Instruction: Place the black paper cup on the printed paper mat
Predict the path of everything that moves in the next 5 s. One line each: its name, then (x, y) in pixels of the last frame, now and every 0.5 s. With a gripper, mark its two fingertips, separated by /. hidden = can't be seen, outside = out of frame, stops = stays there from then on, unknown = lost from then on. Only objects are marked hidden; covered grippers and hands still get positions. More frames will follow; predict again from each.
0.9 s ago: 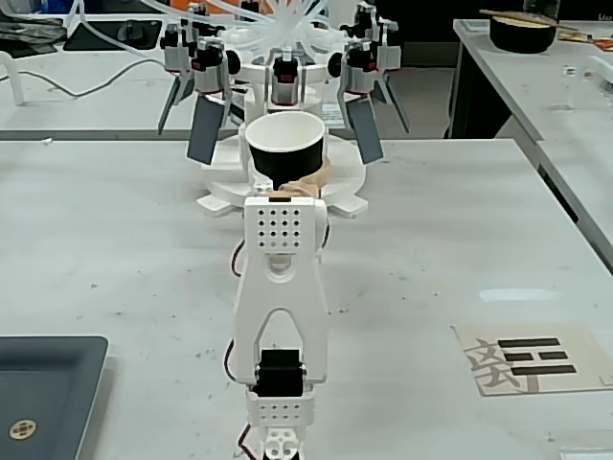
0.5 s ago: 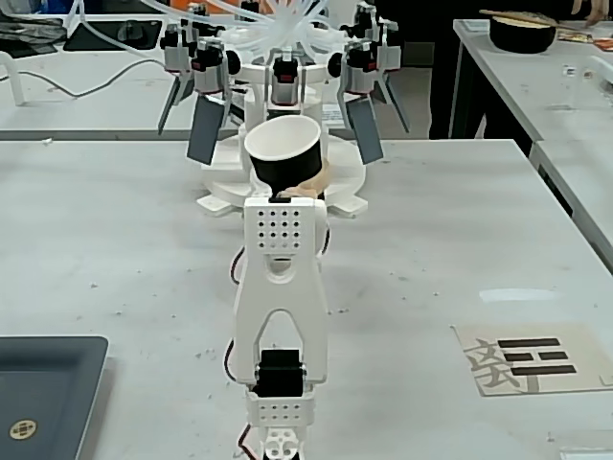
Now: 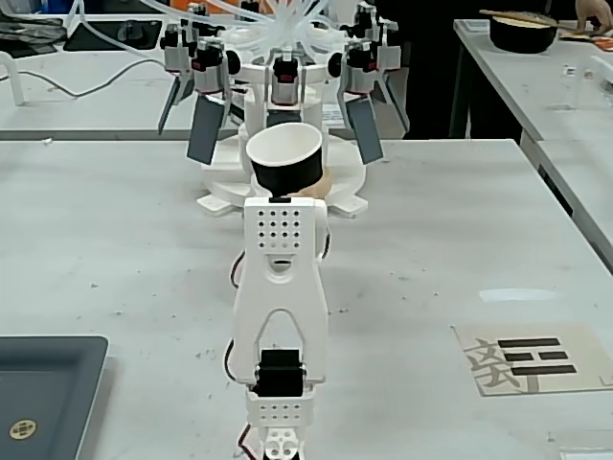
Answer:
black paper cup: (288, 168) (288, 168) (292, 185) (307, 204) (353, 216) (419, 239) (484, 264) (536, 280) (549, 291) (545, 307) (543, 306)
wooden chopsticks: (526, 18) (526, 18) (524, 18) hidden (525, 8) (532, 7) (519, 4) (507, 5) (516, 8) (531, 9) (535, 8)
gripper: (297, 184)/(296, 184) (296, 185)/(296, 185) (296, 202)/(295, 202) (306, 219)/(306, 219) (352, 229)/(352, 229) (420, 247)/(420, 247) (482, 273)/(482, 273) (532, 286)/(532, 286) (547, 295)/(547, 295) (544, 313)/(544, 313) (546, 313)/(536, 306)

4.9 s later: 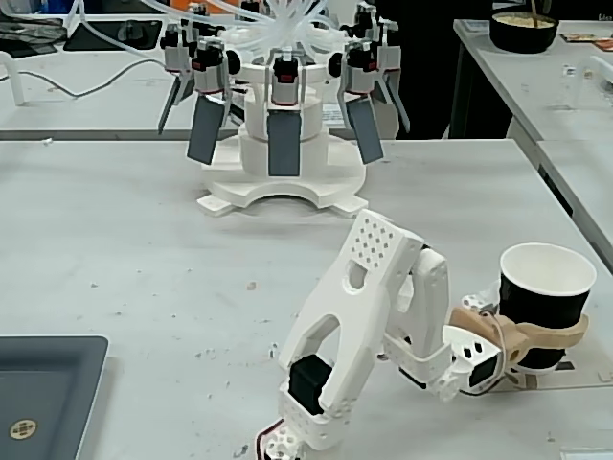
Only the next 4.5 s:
wooden chopsticks: (533, 9) (540, 7) (537, 6) (527, 4) (528, 4) (536, 6) (544, 7) (529, 9) (507, 11) (489, 12)
gripper: (545, 314)/(540, 310) (560, 301)/(526, 276) (545, 311)/(496, 272) (528, 289)/(479, 251) (489, 245)/(447, 223) (414, 207)/(387, 200) (320, 192)/(312, 192) (294, 182)/(285, 182) (293, 167)/(287, 168) (294, 162)/(287, 162)

